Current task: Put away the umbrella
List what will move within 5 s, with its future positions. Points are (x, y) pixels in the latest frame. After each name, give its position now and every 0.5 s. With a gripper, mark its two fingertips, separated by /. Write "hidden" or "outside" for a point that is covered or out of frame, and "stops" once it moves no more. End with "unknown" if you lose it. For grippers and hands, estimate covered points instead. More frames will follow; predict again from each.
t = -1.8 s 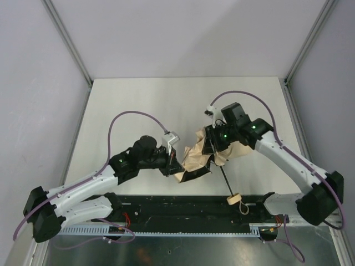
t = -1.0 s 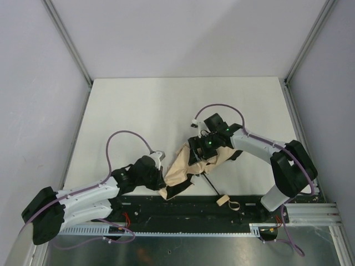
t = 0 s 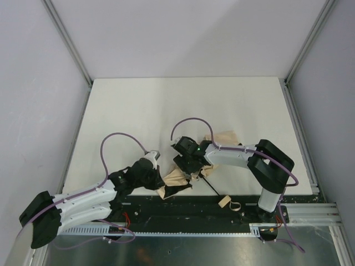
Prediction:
beige folding umbrella: (198, 165) (192, 166) (202, 148) (226, 113) (277, 71) (214, 103) (200, 129) (187, 141) (182, 148) stops
robot's left gripper: (164, 183)/(164, 183) (163, 182)/(163, 182) (173, 154)/(174, 154) (161, 142)/(175, 142) (150, 138)/(163, 139) (143, 144)/(157, 143) (140, 152)/(153, 150) (146, 168)/(157, 158) (148, 167)/(155, 151) (156, 162)/(163, 147) (158, 159)/(165, 145)
robot's right gripper: (187, 174)/(196, 167) (187, 171)/(190, 170) (187, 150)/(189, 149) (219, 111)/(221, 112) (255, 64)/(260, 64) (202, 113)/(203, 110) (188, 148)/(190, 145) (175, 159)/(177, 156) (171, 165)/(172, 162) stops

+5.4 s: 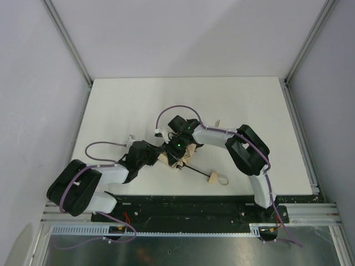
robot's left gripper: (161, 153)/(163, 149) (160, 155)/(163, 150) (159, 159)/(162, 155) (159, 161)/(163, 156) (159, 161)/(162, 156) (150, 162)/(160, 150) (142, 161)/(152, 148) (156, 166)/(162, 152) (161, 158)/(164, 149) (162, 154)/(164, 151) (163, 155)/(165, 153)
robot's right gripper: (170, 165)/(172, 162) (169, 167)/(177, 157) (171, 166)/(180, 151) (165, 173)/(172, 160) (172, 165)/(173, 164) (170, 164)/(171, 163) (169, 163)/(170, 162) (168, 162)/(170, 161) (169, 161)/(170, 160) (169, 160)/(171, 159) (169, 165)/(180, 154)

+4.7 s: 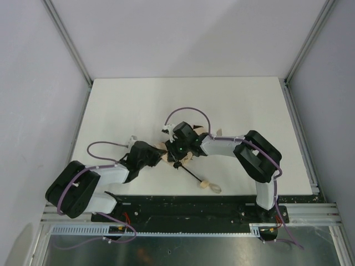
beige folding umbrella: (185, 150) (190, 151) (189, 150) (184, 152) (183, 153) (183, 156) (185, 161) (184, 162) (182, 164) (183, 163) (186, 162)
robot's left gripper: (163, 155)/(165, 152) (163, 156)/(164, 154) (162, 159)/(162, 159) (155, 162)/(163, 149) (159, 158)/(167, 144) (165, 153)/(166, 151) (162, 158)/(164, 155) (162, 161)/(164, 158) stops
robot's right gripper: (169, 160)/(172, 158) (170, 163)/(182, 151) (169, 164)/(178, 155) (170, 161)/(173, 158) (169, 162)/(171, 160) (171, 162)/(173, 159) (172, 152)/(182, 147) (186, 151)/(197, 149) (170, 159)/(170, 159) (169, 160)/(173, 159) (164, 167)/(176, 158)

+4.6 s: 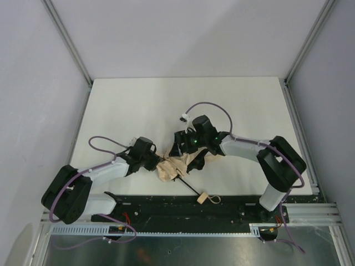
beige folding umbrella: (185, 163) (186, 161) (185, 158) (177, 151) (169, 154) (170, 153) (172, 154) (173, 155) (174, 157) (173, 158) (173, 160)
robot's left gripper: (161, 163)/(163, 160) (161, 164)/(163, 161) (161, 163)/(163, 160) (147, 162)/(156, 147) (145, 164)/(153, 149) (152, 159)/(158, 144) (157, 153)/(159, 149) (157, 156)/(160, 152) (157, 158)/(159, 153) (157, 160)/(159, 156) (157, 161)/(159, 157)
robot's right gripper: (169, 155)/(179, 152) (163, 175)/(175, 164) (169, 171)/(173, 167) (162, 163)/(163, 162) (158, 161)/(159, 160) (159, 161)/(160, 161) (161, 161)/(161, 160) (167, 160)/(173, 159) (199, 150)/(209, 157) (210, 148)/(216, 155) (208, 153)/(210, 155)

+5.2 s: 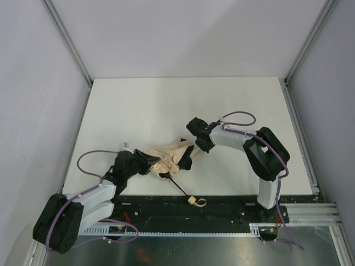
beige folding umbrella: (172, 161) (171, 162) (174, 160) (173, 161) (174, 157) (173, 154) (171, 150) (168, 149) stops
robot's left gripper: (157, 162)/(159, 158) (158, 164)/(160, 160) (159, 164)/(161, 160) (158, 164)/(161, 160) (158, 165)/(161, 161) (157, 165)/(159, 160) (148, 164)/(156, 148) (141, 155)/(148, 141) (146, 166)/(152, 151) (146, 159)/(151, 143) (146, 160)/(153, 144)
robot's right gripper: (204, 146)/(204, 146) (190, 128)/(190, 128) (185, 121)/(190, 123) (164, 139)/(179, 127) (157, 179)/(165, 162) (160, 168)/(164, 162) (155, 166)/(160, 161) (152, 164)/(156, 160) (154, 161)/(157, 159) stops

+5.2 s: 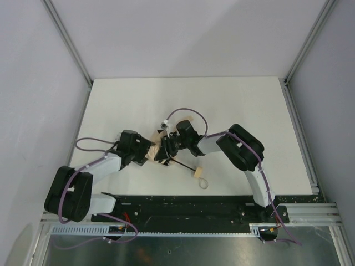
beige folding umbrella: (168, 147) (170, 149) (171, 150) (171, 149) (171, 148) (170, 149) (168, 150) (169, 152) (171, 153) stops
robot's left gripper: (148, 157)/(154, 145) (152, 151)/(153, 148) (152, 152)/(154, 148) (152, 152)/(154, 148) (152, 152)/(154, 148) (143, 155)/(153, 141) (145, 158)/(154, 144) (149, 160)/(158, 146) (155, 153)/(156, 150) stops
robot's right gripper: (155, 160)/(158, 159) (156, 159)/(159, 158) (158, 152)/(170, 142) (154, 165)/(163, 150) (160, 156)/(162, 154) (157, 157)/(159, 154) (155, 158)/(157, 157) (157, 162)/(159, 161) (159, 159)/(161, 159) (161, 154)/(172, 148) (159, 161)/(171, 147)

